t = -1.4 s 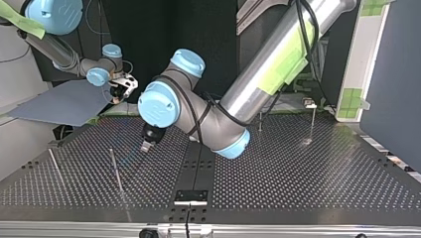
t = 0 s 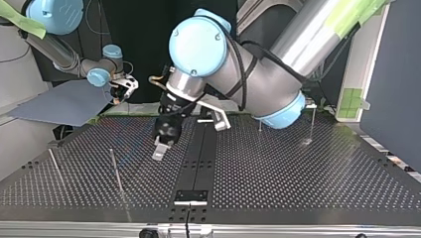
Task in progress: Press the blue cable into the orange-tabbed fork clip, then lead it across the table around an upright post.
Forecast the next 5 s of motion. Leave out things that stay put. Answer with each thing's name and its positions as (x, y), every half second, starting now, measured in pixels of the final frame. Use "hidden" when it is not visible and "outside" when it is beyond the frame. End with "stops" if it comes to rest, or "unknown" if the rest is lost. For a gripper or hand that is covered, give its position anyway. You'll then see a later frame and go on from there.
robot's left gripper: (159, 151) (166, 149) (175, 140) (186, 129) (194, 116) (202, 101) (209, 83) (219, 68) (223, 62) stops

